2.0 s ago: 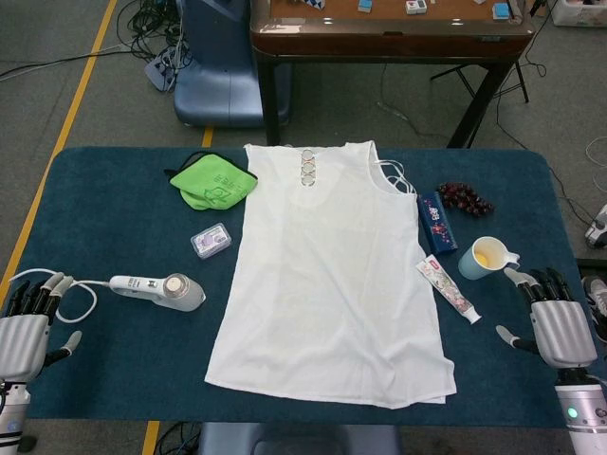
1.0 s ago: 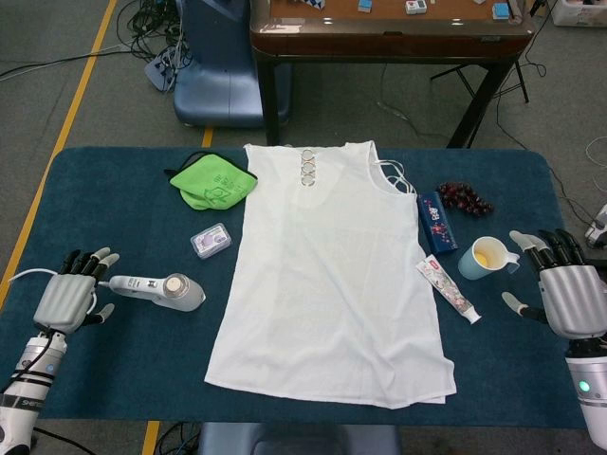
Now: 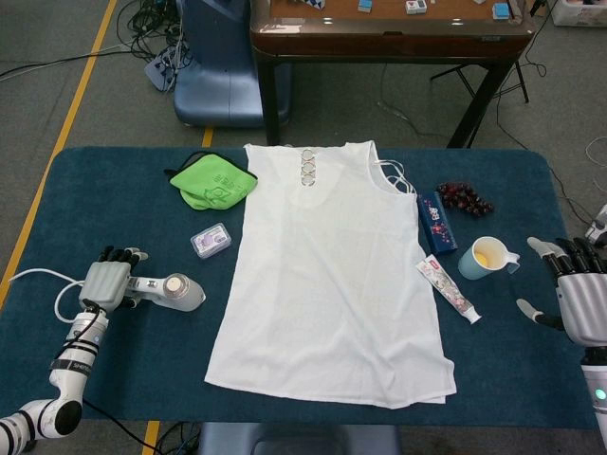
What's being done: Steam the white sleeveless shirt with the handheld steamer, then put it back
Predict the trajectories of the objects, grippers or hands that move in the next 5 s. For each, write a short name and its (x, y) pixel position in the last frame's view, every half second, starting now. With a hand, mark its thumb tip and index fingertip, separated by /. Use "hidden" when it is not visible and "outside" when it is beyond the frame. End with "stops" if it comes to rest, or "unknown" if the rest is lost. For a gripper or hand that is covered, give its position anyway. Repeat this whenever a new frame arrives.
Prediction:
white handheld steamer: (163, 291) (163, 289) (165, 286) (168, 285) (168, 284) (186, 287) (224, 290) (258, 292) (268, 290) (265, 282) (269, 287)
left robot hand: (139, 298)/(147, 256) (143, 293)/(150, 260) (148, 287)/(154, 266) (152, 286)/(156, 268) (154, 287)/(154, 267) (172, 289)/(171, 267) (210, 292)/(214, 268) (244, 293)/(250, 271) (256, 290)/(262, 269) (252, 283)/(257, 263) (257, 288)/(263, 267)
right robot hand: (518, 300)/(528, 239) (522, 302)/(534, 241) (524, 304)/(536, 242) (521, 305)/(532, 244) (513, 307)/(521, 247) (469, 319)/(462, 272) (426, 343)/(401, 314) (413, 363)/(384, 338) (403, 375)/(387, 329) (366, 368)/(358, 318) (361, 374)/(353, 325)

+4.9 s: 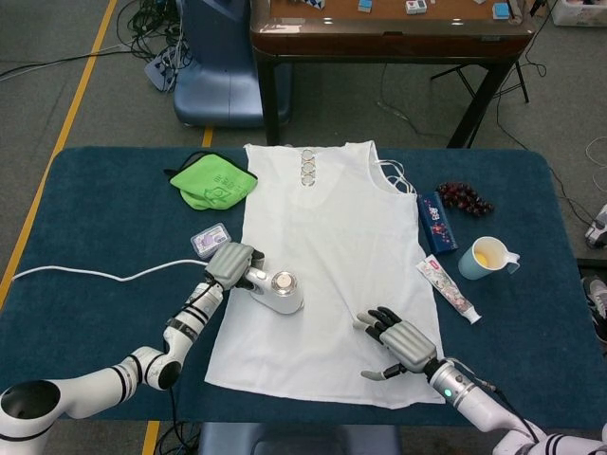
white handheld steamer: (267, 286) (278, 292) (283, 283) (280, 283) (278, 289) (278, 299) (275, 301) (257, 288) (262, 286) (282, 294) (280, 289)
left robot hand: (255, 287)/(260, 266) (267, 293)/(273, 271) (271, 285)/(278, 264) (267, 284)/(275, 263) (265, 289)/(273, 268) (265, 299)/(274, 278) (261, 302)/(272, 282) (245, 289)/(255, 268) (249, 285)/(259, 265) (270, 293)/(280, 274) (268, 289)/(277, 269)
right robot hand: (361, 373)/(354, 324) (360, 378)/(352, 328) (361, 381)/(351, 331) (363, 382)/(352, 332) (362, 382)/(353, 333) (363, 384)/(353, 334) stops

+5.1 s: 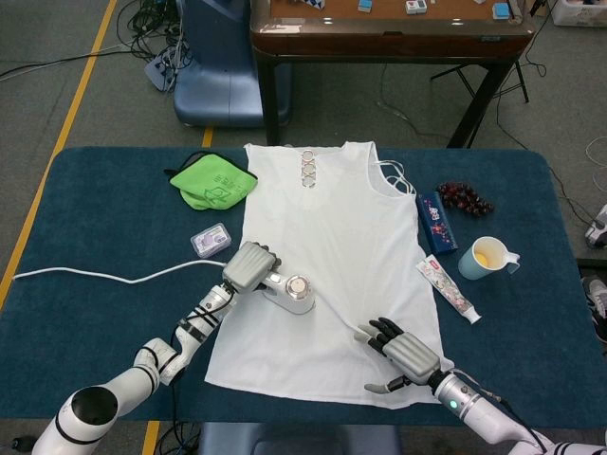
white handheld steamer: (279, 288) (263, 267) (246, 256) (245, 270) (241, 285) (229, 296) (206, 287) (166, 271) (159, 278) (166, 282) (166, 285)
left robot hand: (267, 287)/(276, 267) (252, 268)/(261, 247) (235, 258)/(244, 236) (234, 271)/(243, 250) (230, 286)/(239, 265) (217, 297)/(228, 277) (190, 289)/(198, 266) (152, 276)/(156, 254) (146, 283)/(150, 260) (153, 287)/(162, 256) (151, 292)/(166, 236)
right robot hand: (365, 387)/(355, 336) (365, 387)/(355, 336) (365, 387)/(355, 336) (364, 388)/(354, 337) (365, 391)/(355, 338) (364, 391)/(353, 340) (360, 378)/(351, 323) (372, 345)/(365, 282) (395, 329)/(395, 262) (404, 326)/(405, 259) (413, 318)/(416, 252)

